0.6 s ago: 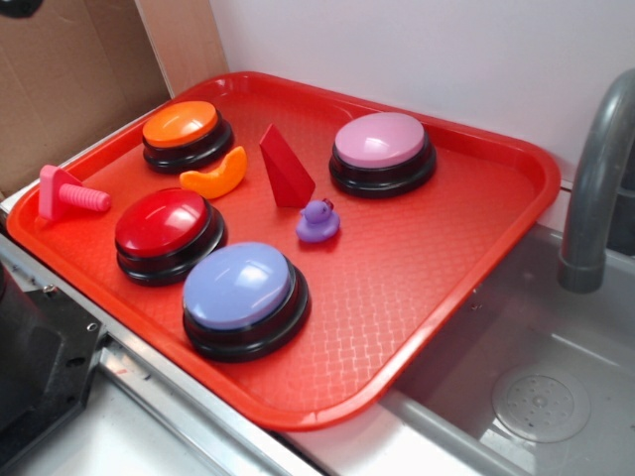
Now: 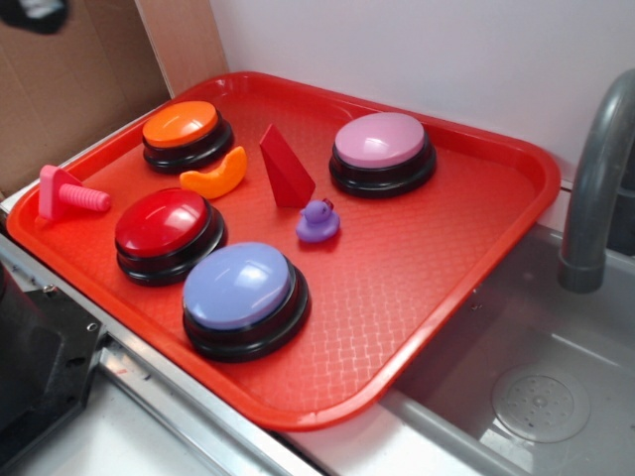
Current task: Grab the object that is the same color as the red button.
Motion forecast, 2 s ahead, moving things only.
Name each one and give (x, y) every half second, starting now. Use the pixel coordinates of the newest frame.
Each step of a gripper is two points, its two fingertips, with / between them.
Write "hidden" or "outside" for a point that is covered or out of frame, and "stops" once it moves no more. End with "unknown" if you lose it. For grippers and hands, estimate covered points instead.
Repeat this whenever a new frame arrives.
robot's right gripper: (6, 18)/(59, 33) (136, 62)/(208, 68) (228, 123)/(302, 119) (246, 162)/(314, 151) (266, 172)/(304, 166)

